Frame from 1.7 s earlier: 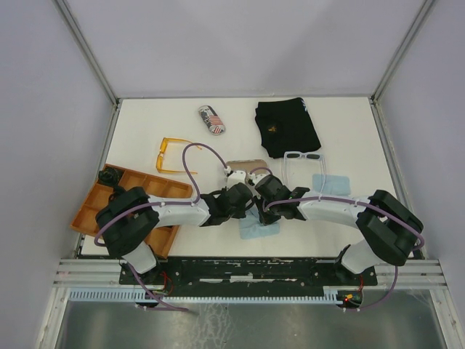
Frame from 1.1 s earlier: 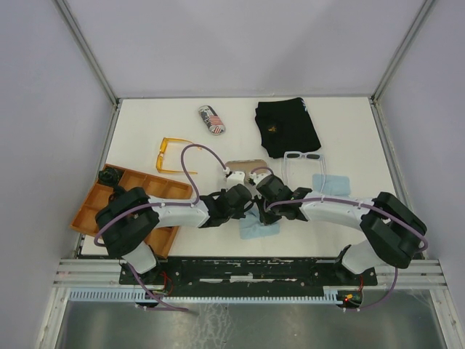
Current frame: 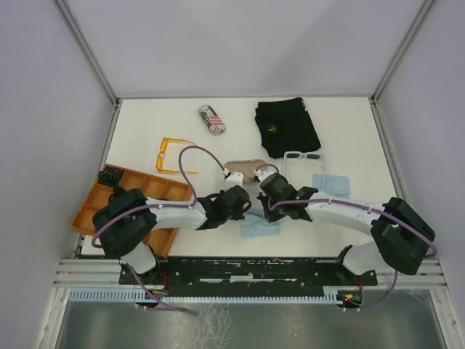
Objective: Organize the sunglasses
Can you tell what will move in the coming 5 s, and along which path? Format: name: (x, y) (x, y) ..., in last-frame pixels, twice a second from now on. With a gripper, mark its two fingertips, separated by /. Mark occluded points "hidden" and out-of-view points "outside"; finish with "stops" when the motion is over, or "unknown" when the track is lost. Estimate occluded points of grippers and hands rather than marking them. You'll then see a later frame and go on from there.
robot's left gripper: (241, 209)/(241, 209) (240, 211)/(240, 211) (241, 204)/(241, 204) (244, 200)/(244, 200) (246, 202)/(246, 202) (245, 207)/(245, 207) (247, 211)/(247, 211) (245, 214)/(245, 214) (246, 218)/(246, 218) (246, 220)/(246, 220) (244, 224)/(245, 224)
robot's right gripper: (266, 215)/(266, 215) (267, 211)/(267, 211) (270, 205)/(270, 205) (272, 199)/(272, 199) (271, 202)/(271, 202) (272, 208)/(272, 208) (273, 212)/(273, 212) (273, 217)/(273, 217) (274, 219)/(274, 219) (275, 221)/(275, 221) (275, 223)/(275, 223)

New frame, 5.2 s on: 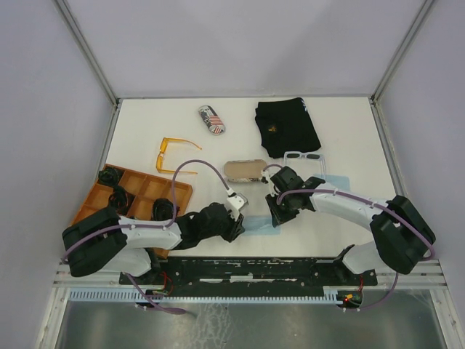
robot's left gripper: (240, 225)/(244, 229) (234, 217)/(241, 222) (236, 215)/(243, 217) (237, 216)/(243, 218) (238, 215)/(245, 217) (239, 215)/(246, 217) (240, 216)/(247, 218) (243, 217)/(246, 218) stops
robot's right gripper: (273, 225)/(276, 223) (277, 220)/(284, 218) (276, 214)/(286, 213) (276, 214)/(286, 213) (276, 214)/(286, 213) (276, 214)/(286, 213) (276, 214)/(286, 213) (276, 214)/(286, 213) (274, 213)/(285, 212) (274, 215)/(283, 215) (274, 215)/(280, 215)

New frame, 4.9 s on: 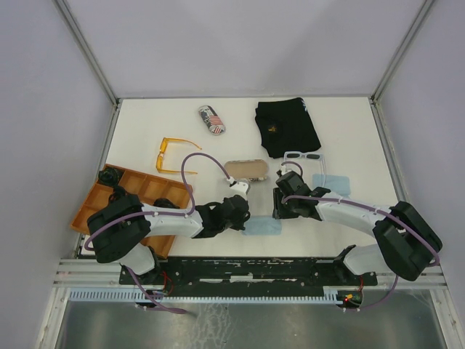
light blue cleaning cloth: (262, 225) (262, 225) (260, 225) (256, 220) (250, 202) (246, 183) (245, 173) stops
robot's left gripper: (245, 218)/(245, 218) (245, 218)/(245, 218) (243, 219)/(243, 219) (241, 211)/(241, 211) (230, 197)/(230, 197) (227, 172)/(227, 172) (230, 165)/(230, 165) stops
robot's right gripper: (274, 215)/(280, 214) (276, 216)/(277, 216) (275, 214)/(275, 214) (272, 211)/(272, 211) (263, 189)/(263, 189) (259, 168)/(259, 168) (262, 161)/(262, 161) (261, 163)/(261, 163) (262, 161)/(262, 161) stops

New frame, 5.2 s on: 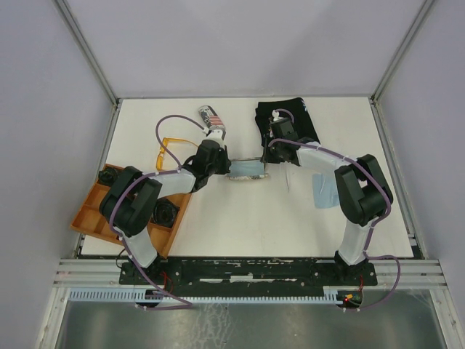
robot's left gripper: (230, 163)/(230, 163) (230, 162)/(230, 162) (230, 162)/(230, 162) (230, 162)/(230, 162) (229, 161)/(231, 161) (226, 157)/(230, 157) (218, 156)/(223, 156) (207, 167)/(213, 166) (200, 176)/(205, 176) (198, 179)/(203, 179) (196, 181)/(202, 180)
robot's right gripper: (263, 159)/(263, 159) (263, 158)/(263, 158) (263, 159)/(263, 159) (262, 156)/(263, 156) (261, 155)/(265, 156) (262, 153)/(267, 153) (261, 144)/(261, 144) (261, 148)/(261, 148) (262, 152)/(262, 152) (264, 159)/(264, 159) (263, 168)/(263, 168)

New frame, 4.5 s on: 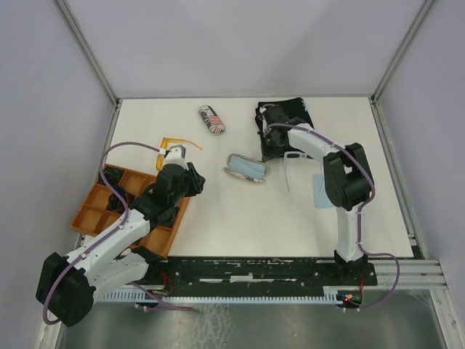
white sunglasses: (304, 169) (304, 169) (304, 169) (304, 169) (304, 169) (304, 169) (304, 169) (305, 168) (311, 167) (296, 197) (286, 210)
robot's right gripper: (264, 160)/(264, 160) (263, 169)/(263, 169) (261, 176)/(261, 176) (268, 172)/(269, 172) (291, 171)/(294, 171) (291, 177)/(298, 177) (281, 170)/(290, 169) (284, 169)/(285, 169) (291, 158)/(291, 158) (277, 198)/(277, 198) (264, 205)/(264, 205)

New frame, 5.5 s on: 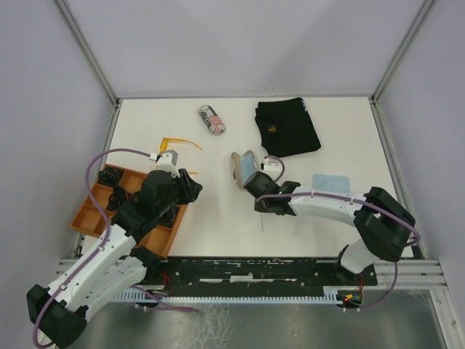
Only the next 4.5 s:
white sunglasses: (281, 208) (281, 208) (281, 208) (281, 208) (278, 207) (273, 206) (271, 207) stops
robot's left gripper: (194, 187)/(201, 186) (190, 182)/(198, 182) (185, 181)/(194, 181) stops
robot's right gripper: (259, 204)/(262, 205) (275, 191)/(281, 189) (275, 188)/(281, 185) (280, 192)/(285, 188) (278, 191)/(284, 187) (279, 191)/(281, 189) (282, 198)/(284, 197) (279, 195)/(284, 192) (279, 197)/(282, 195) (279, 197)/(280, 196)

